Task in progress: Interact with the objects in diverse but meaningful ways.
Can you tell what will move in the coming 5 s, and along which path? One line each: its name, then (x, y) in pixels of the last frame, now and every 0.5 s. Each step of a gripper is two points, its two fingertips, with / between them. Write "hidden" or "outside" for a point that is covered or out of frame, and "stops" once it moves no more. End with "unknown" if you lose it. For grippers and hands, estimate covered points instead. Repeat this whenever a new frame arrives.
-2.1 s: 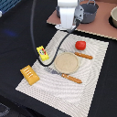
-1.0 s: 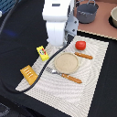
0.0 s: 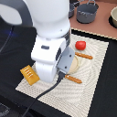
gripper: (59, 67)/(60, 63) (57, 81)/(59, 77) (58, 93)/(60, 88) (60, 93)/(63, 87) (62, 91)/(71, 72) (79, 69)/(84, 52) (93, 52)/(94, 37) (95, 41)/(94, 28) (84, 42)/(85, 30) (82, 43)/(85, 31) (83, 44)/(87, 32)

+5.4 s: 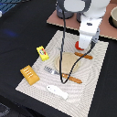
red toy tomato: (81, 45) hidden (81, 45) (83, 42) hidden (77, 42) (72, 46) (69, 53) (67, 59) (67, 62) (67, 63)
gripper: (83, 44)/(86, 33) (80, 48)/(83, 36) (79, 48)/(81, 41) (80, 47)/(82, 41) (83, 41)/(85, 34) (78, 43)/(81, 35) (70, 48)/(74, 41) (68, 53)/(73, 46) (67, 58)/(71, 51) (65, 61)/(69, 53) (64, 64)/(70, 52)

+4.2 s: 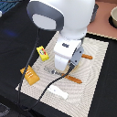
gripper: (66, 60)/(70, 53) (65, 62)/(69, 53) (64, 64)/(70, 51) (63, 61)/(70, 48) (58, 52)/(65, 40) (53, 46)/(60, 35) (48, 43)/(54, 33) (42, 43)/(52, 35) (35, 47)/(48, 40) (32, 52)/(46, 46) (31, 56)/(45, 51)

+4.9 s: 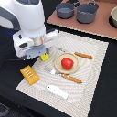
yellow butter box: (43, 53) (41, 54) (43, 51) (55, 37) (65, 27) (65, 28) (64, 33) (63, 35) stops
gripper: (31, 55)/(45, 50) (35, 55)/(44, 53) (37, 54)/(43, 53) (50, 40)/(56, 38) (61, 27)/(66, 24) (62, 29)/(67, 25) (61, 34)/(65, 31) (61, 36)/(67, 30) (63, 33)/(71, 26) (63, 20)/(72, 13) (56, 20)/(65, 13)

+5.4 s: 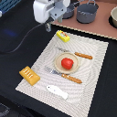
toy bread loaf: (30, 76) (30, 76) (30, 76) (30, 76) (30, 76) (30, 76) (30, 75) (31, 75) (36, 69) (51, 56) (63, 48)
gripper: (49, 26)/(59, 18) (39, 36)/(49, 27) (27, 48)/(38, 38) (17, 58)/(30, 47) (15, 68)/(31, 57) (17, 77)/(32, 66) (20, 82)/(34, 71) (21, 81)/(31, 74) (32, 74)/(40, 66) (49, 59)/(56, 51) (62, 49)/(67, 41)

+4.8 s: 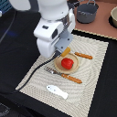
toy bread loaf: (60, 48) (67, 47) (74, 45) (80, 44) stops
gripper: (57, 52)/(63, 45) (68, 45)/(72, 38) (76, 42)/(80, 35) (79, 42)/(84, 32) (81, 35)/(85, 24) (83, 20)/(88, 11) (79, 25)/(85, 15) (69, 39)/(76, 27) (61, 52)/(70, 40) (65, 60)/(73, 46) (65, 66)/(73, 53)

